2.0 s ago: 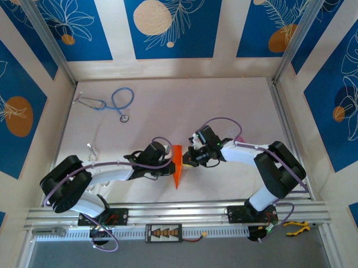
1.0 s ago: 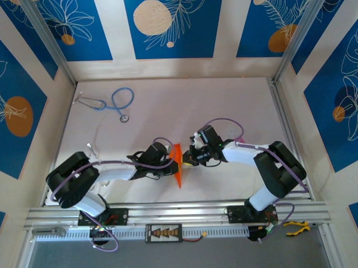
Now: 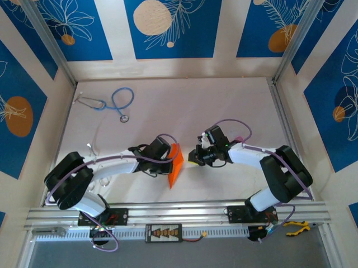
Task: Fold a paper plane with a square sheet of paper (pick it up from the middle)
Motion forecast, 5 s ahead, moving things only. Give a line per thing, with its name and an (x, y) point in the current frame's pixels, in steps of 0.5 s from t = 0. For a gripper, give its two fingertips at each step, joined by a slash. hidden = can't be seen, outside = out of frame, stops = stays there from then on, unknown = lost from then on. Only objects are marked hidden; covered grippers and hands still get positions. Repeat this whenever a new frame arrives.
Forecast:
orange folded paper plane: (176, 163) (173, 165) stops
robot's left gripper: (171, 170)/(171, 170) (168, 172)/(168, 172) (167, 172)/(167, 172) (166, 174)/(166, 174) stops

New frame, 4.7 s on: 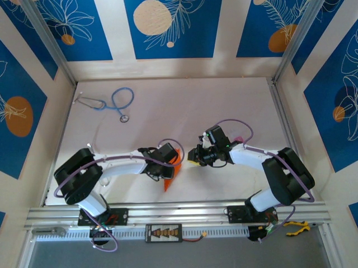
robot's left gripper: (164, 174)/(170, 175) (164, 174)/(172, 174) (163, 173)/(172, 173) (162, 170)/(172, 170) (158, 168)/(170, 168) (161, 167)/(170, 167) (167, 170)/(174, 170) (168, 172)/(174, 173) stops

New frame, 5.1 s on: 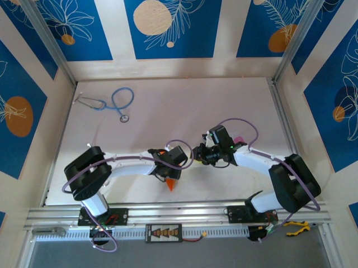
robot's left gripper: (166, 171)/(176, 173) (162, 161)/(173, 162) (150, 168)/(161, 168) (153, 166)/(162, 165) (158, 168)/(161, 167) (161, 169)/(162, 169) (165, 169)/(165, 169) (165, 169)/(166, 168) (164, 165)/(165, 165) (163, 159)/(164, 159) (162, 160)/(163, 160)
robot's right gripper: (191, 157)/(194, 158) (191, 156)/(194, 158) (182, 162)/(186, 164) (176, 164)/(179, 165) (173, 164)/(176, 166) (173, 164)/(175, 165) (170, 165)/(171, 165) (168, 165)/(169, 165) (168, 164)/(169, 165) (175, 162)/(176, 162) (172, 162)/(173, 162)

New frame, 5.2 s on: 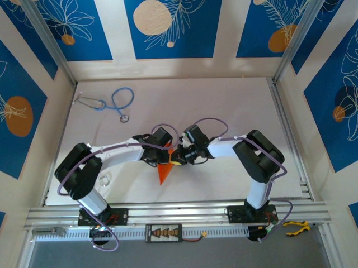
orange folded paper plane: (164, 161) (163, 159) (165, 151) (165, 149) (164, 150) (165, 150) (167, 150) (169, 150) (173, 150) (168, 150) (168, 150)
robot's left gripper: (161, 160)/(165, 160) (156, 156)/(164, 155) (144, 157)/(153, 155) (145, 154)/(153, 153) (151, 159)/(160, 156) (159, 157)/(166, 155) (160, 157)/(166, 156) (168, 155)/(171, 155) (170, 156)/(170, 156) (164, 154)/(164, 154) (166, 156)/(166, 156)
robot's right gripper: (171, 161)/(172, 161) (172, 160)/(172, 160) (174, 151)/(174, 151) (174, 147)/(175, 147) (169, 146)/(170, 146) (172, 147)/(172, 148) (173, 150)/(174, 151) (173, 150)/(173, 150) (175, 150)/(176, 151) (191, 148)/(192, 149) (195, 153)/(197, 154)

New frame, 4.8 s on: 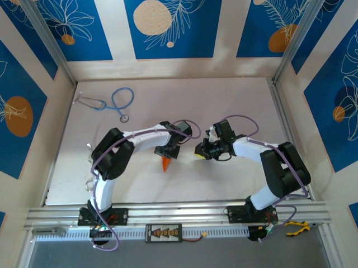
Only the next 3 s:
robot's left gripper: (165, 155)/(165, 155) (168, 156)/(168, 156) (168, 154)/(170, 154) (171, 148)/(177, 149) (137, 136)/(156, 138) (95, 146)/(116, 144) (101, 133)/(121, 133)
robot's right gripper: (195, 153)/(197, 154) (196, 156)/(198, 157) (197, 156)/(199, 157) (199, 154)/(201, 155) (216, 134)/(227, 137) (219, 133)/(237, 130) (225, 125)/(243, 124)

